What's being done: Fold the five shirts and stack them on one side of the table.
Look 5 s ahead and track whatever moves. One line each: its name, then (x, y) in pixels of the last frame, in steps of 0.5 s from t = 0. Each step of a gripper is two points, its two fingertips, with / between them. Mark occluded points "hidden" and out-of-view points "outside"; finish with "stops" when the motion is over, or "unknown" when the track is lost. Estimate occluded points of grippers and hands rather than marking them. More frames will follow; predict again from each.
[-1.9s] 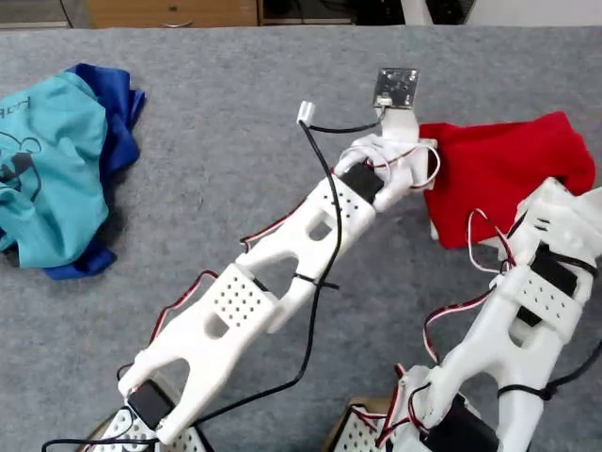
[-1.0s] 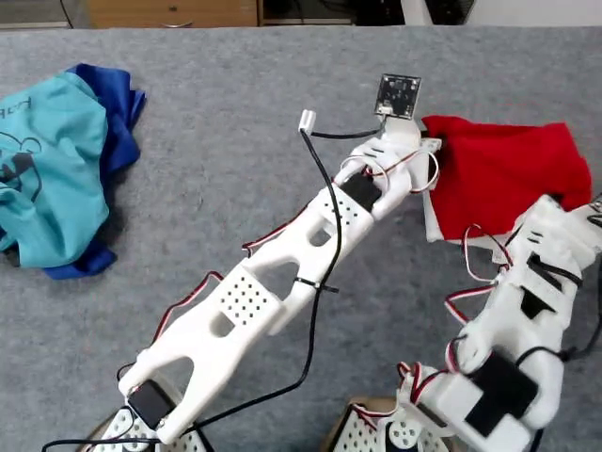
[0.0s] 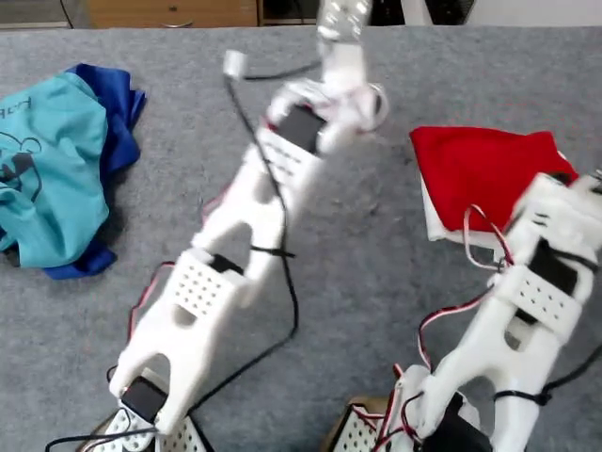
teal printed shirt: (49, 168) (49, 168) (49, 168) (59, 175) (92, 200) (216, 297) (220, 297) (221, 298) (216, 266) stops
left gripper: (369, 105)/(377, 131) (126, 118)/(149, 122) (0, 212)/(17, 202) (55, 229)/(67, 226) (106, 244)/(121, 247) (139, 248)/(197, 260) (113, 211)/(148, 196) (132, 237)/(149, 237) (94, 281)/(102, 281) (99, 305)/(105, 309) (102, 259)/(132, 252)
right gripper: (548, 176)/(569, 176) (459, 202)/(481, 198) (400, 217)/(425, 212) (401, 227)/(426, 222) (401, 231)/(426, 226) (393, 209)/(423, 204) (285, 273)/(309, 259) (275, 301)/(295, 288) (285, 191)/(294, 186) (241, 202)/(252, 195) (258, 193)/(277, 184)

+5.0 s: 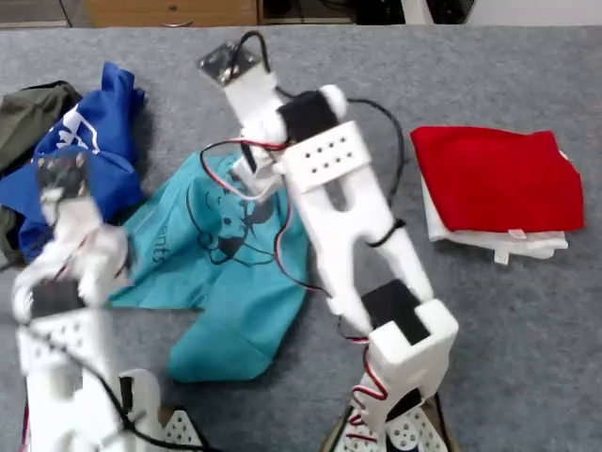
teal printed shirt: (219, 264) (213, 266) (212, 287) (211, 308) stops
left gripper: (102, 259)/(132, 252) (148, 213)/(173, 211) (124, 260)/(146, 257) (100, 307)/(119, 303) (87, 305)/(119, 302) (78, 231)/(111, 241) (141, 213)/(165, 212) (152, 217)/(170, 215) (162, 220)/(176, 219) (170, 223)/(180, 221) (161, 219)/(169, 217)
right gripper: (258, 193)/(277, 184) (268, 260)/(284, 250) (286, 303)/(301, 293) (305, 347)/(318, 337) (309, 264)/(329, 250) (292, 202)/(314, 193) (331, 195)/(354, 190) (331, 194)/(354, 190) (331, 194)/(354, 189) (331, 193)/(354, 188) (335, 186)/(357, 182)

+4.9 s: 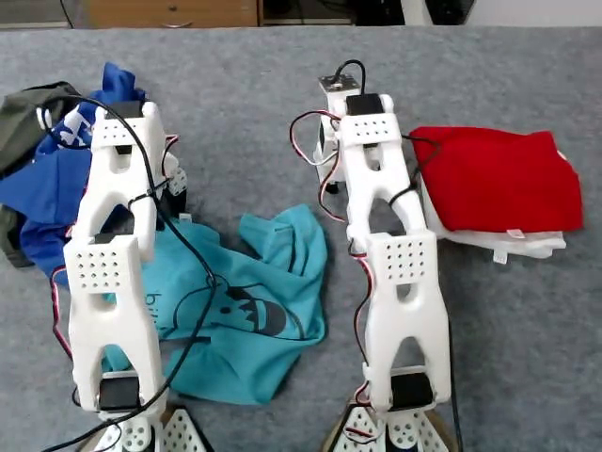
teal printed shirt: (213, 307) (209, 300) (191, 296) (185, 299) (188, 302) (189, 308) (189, 319) (190, 322) (193, 318) stops
left gripper: (168, 222)/(177, 220) (130, 204)/(138, 202) (46, 227)/(50, 226) (14, 279)/(17, 278) (26, 304)/(31, 301) stops
right gripper: (331, 193)/(354, 188) (350, 159)/(372, 155) (329, 167)/(351, 159) (286, 211)/(304, 199) (253, 231)/(271, 217) (253, 250)/(268, 238) (275, 296)/(286, 285) (274, 304)/(286, 291) (256, 249)/(269, 237) (243, 223)/(257, 213) (213, 229)/(227, 219)

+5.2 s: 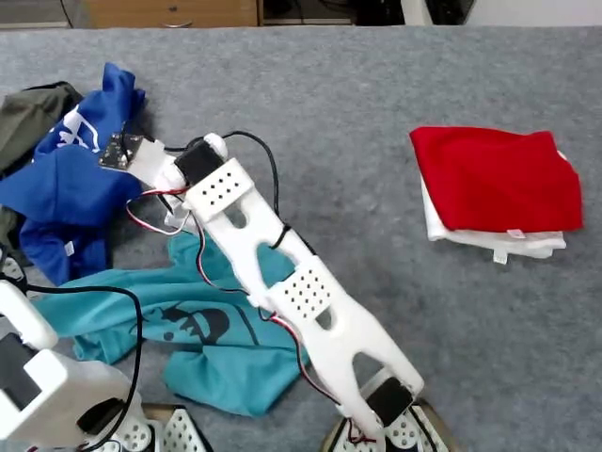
teal printed shirt: (195, 316) (195, 316) (194, 319) (192, 323) (192, 324) (190, 328) (191, 325) stops
right gripper: (195, 231)/(209, 221) (243, 237)/(257, 228) (271, 244)/(284, 235) (286, 251)/(297, 242) (278, 267)/(291, 257) (284, 318)/(296, 308) (290, 271)/(302, 261) (286, 257)/(298, 247) (291, 295)/(303, 284) (297, 279)/(309, 267) (270, 252)/(285, 241)

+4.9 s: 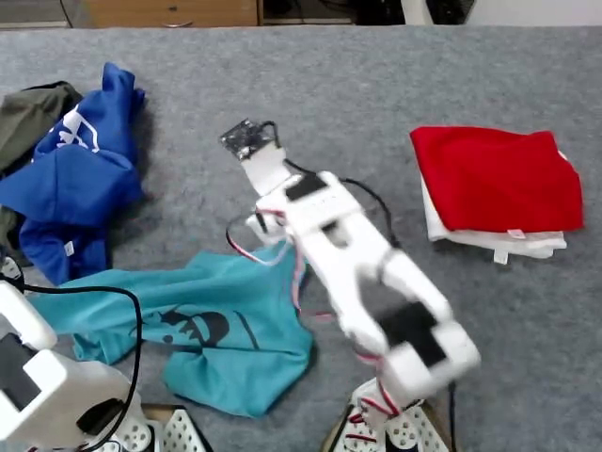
teal printed shirt: (192, 323) (191, 325) (190, 323) (191, 320) (191, 320) (188, 327) (187, 327) (187, 327) (189, 318) (197, 280) (198, 282)
right gripper: (277, 248)/(292, 237) (241, 268)/(257, 255) (231, 252)/(249, 239) (240, 225)/(258, 212) (254, 251)/(270, 238) (273, 307)/(287, 293) (282, 312)/(293, 299) (274, 293)/(284, 284) (268, 257)/(277, 250) (255, 169)/(263, 164) (256, 172)/(264, 167)

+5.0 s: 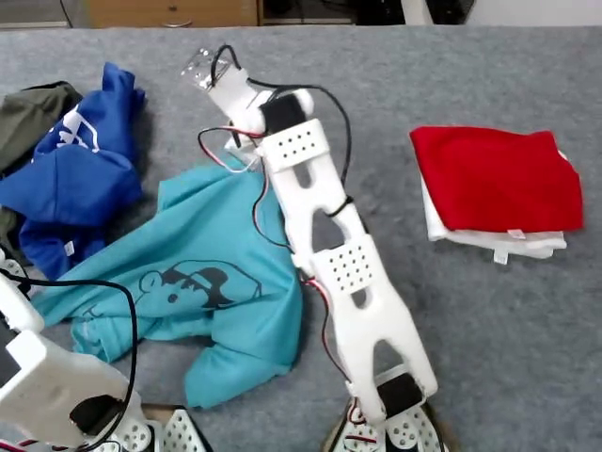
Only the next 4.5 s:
teal printed shirt: (198, 282) (198, 283) (198, 283) (198, 283) (198, 283) (198, 283) (195, 270) (194, 259) (191, 269) (189, 291)
left gripper: (28, 300)/(33, 298) (28, 300)/(33, 298) (28, 300)/(33, 298) (31, 300)/(36, 298) (32, 300)/(37, 298) (32, 300)/(37, 298) (32, 290)/(37, 288) (35, 239)/(40, 241) (49, 221)/(55, 224) (71, 226)/(77, 227)
right gripper: (256, 172)/(264, 167) (258, 201)/(269, 192) (243, 178)/(256, 170) (238, 184)/(252, 176) (236, 191)/(246, 185) (235, 188)/(244, 183) (243, 155)/(249, 141) (290, 159)/(285, 99) (301, 183)/(301, 125) (290, 220)/(305, 194)

